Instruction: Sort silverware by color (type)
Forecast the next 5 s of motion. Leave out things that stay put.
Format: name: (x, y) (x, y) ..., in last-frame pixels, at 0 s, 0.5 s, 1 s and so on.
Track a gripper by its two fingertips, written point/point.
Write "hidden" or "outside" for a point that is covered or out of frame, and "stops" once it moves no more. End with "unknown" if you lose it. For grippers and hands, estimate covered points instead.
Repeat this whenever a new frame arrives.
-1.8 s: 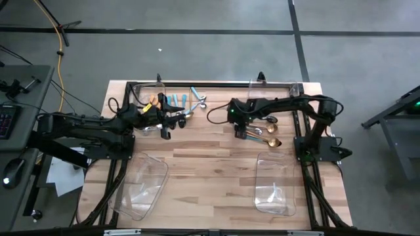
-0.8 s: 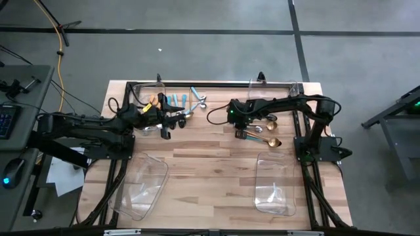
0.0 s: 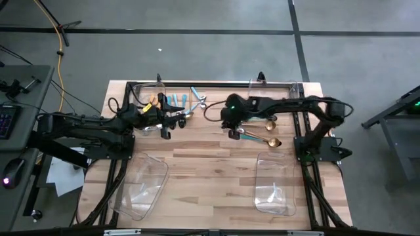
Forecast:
light blue handled silver spoon: (232, 125) (220, 125) (217, 127) (216, 126) (215, 126) (215, 125) (212, 122) (200, 117) (188, 119) (188, 125) (166, 153)
robot's left gripper: (185, 109)/(186, 114) (188, 109)/(189, 114) (204, 116)/(205, 121) (212, 122)/(212, 130) (219, 123)/(218, 133) (220, 124)/(220, 128) (219, 123)/(219, 123) (203, 115)/(204, 116) (190, 115)/(190, 116) (191, 126)/(191, 127) (178, 153)/(178, 154)
robot's right gripper: (222, 126)/(222, 125) (215, 118)/(215, 117) (213, 124)/(213, 122) (213, 122)/(214, 121) (214, 122)/(214, 121) (214, 123)/(214, 121) (214, 123)/(214, 117) (221, 117)/(223, 109) stops

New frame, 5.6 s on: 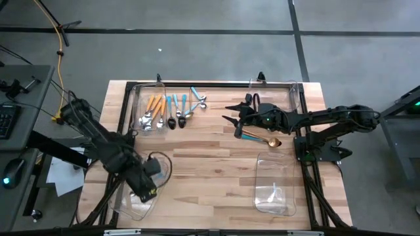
light blue handled silver spoon: (140, 187) (138, 195) (142, 189) (145, 187) stops
robot's left gripper: (150, 182)/(150, 183) (141, 184)/(141, 185) (143, 182)/(144, 183) (146, 185)/(147, 185) (147, 186)/(149, 188) (144, 187)/(147, 192) (154, 179)/(156, 183) (179, 125)/(180, 132) (197, 123)/(197, 129) (196, 119)/(196, 126) (196, 116)/(196, 122)

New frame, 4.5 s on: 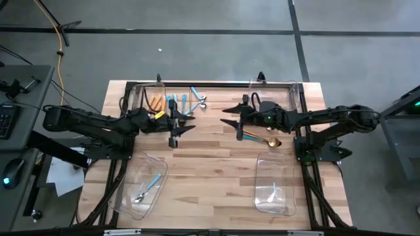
light blue handled silver spoon: (198, 98) (198, 98) (198, 98) (198, 98) (198, 98) (198, 98) (199, 97) (199, 97) (200, 96) (203, 108) (212, 123)
robot's right gripper: (221, 119)/(222, 111) (221, 119)/(222, 111) (221, 119)/(222, 112) (221, 117)/(223, 110) (209, 110)/(211, 103) (202, 109)/(205, 104) (198, 106)/(202, 103) (203, 104)/(204, 103) (207, 108)/(207, 108) (210, 122)/(210, 122) (224, 135)/(224, 135)

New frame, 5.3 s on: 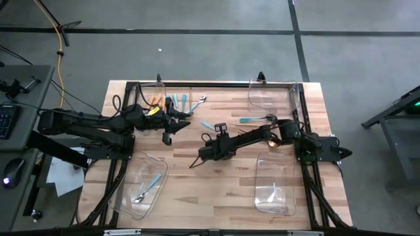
light blue handled silver spoon: (214, 130) (213, 145) (214, 145) (214, 146) (214, 147) (214, 147) (214, 147) (214, 147) (216, 145) (222, 140) (207, 125)
robot's right gripper: (225, 139)/(225, 139) (224, 151)/(224, 151) (225, 150)/(225, 150) (224, 146)/(224, 146) (224, 143)/(224, 143) (218, 142)/(218, 142) (216, 149)/(216, 143) (216, 148)/(216, 143) (217, 146)/(217, 146) (224, 140)/(224, 140) (207, 125)/(207, 125)

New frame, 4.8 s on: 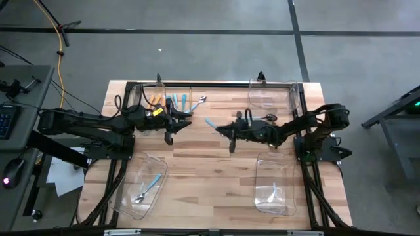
light blue handled silver spoon: (217, 129) (205, 123) (204, 122) (205, 122) (205, 122) (199, 119) (190, 120) (188, 127) (174, 145) (151, 170) (139, 186)
robot's left gripper: (192, 116)/(192, 122) (198, 117)/(198, 124) (198, 116)/(199, 126) (204, 116)/(204, 125) (203, 117)/(203, 119) (200, 115)/(200, 117) (192, 117)/(192, 118) (192, 116)/(192, 118) (173, 139)/(173, 141) (145, 177)/(146, 178) (144, 180)/(145, 181)
robot's right gripper: (215, 128)/(215, 128) (206, 121)/(206, 121) (205, 123)/(205, 123) (205, 123)/(205, 123) (205, 123)/(205, 123) (208, 118)/(211, 111) (215, 129)/(217, 118) (228, 122)/(231, 111) stops

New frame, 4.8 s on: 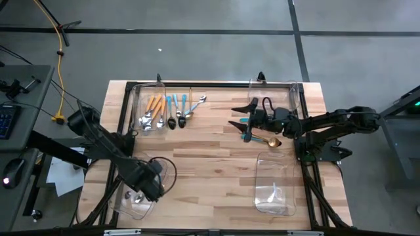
robot's left gripper: (143, 179)/(144, 181) (147, 183)/(148, 184) (147, 182)/(149, 185) (150, 179)/(153, 183) (174, 128)/(177, 134) (198, 125)/(199, 130) (196, 115)/(198, 120) (197, 115)/(198, 120) (197, 115)/(198, 120) (196, 102)/(199, 106) (194, 95)/(197, 98)

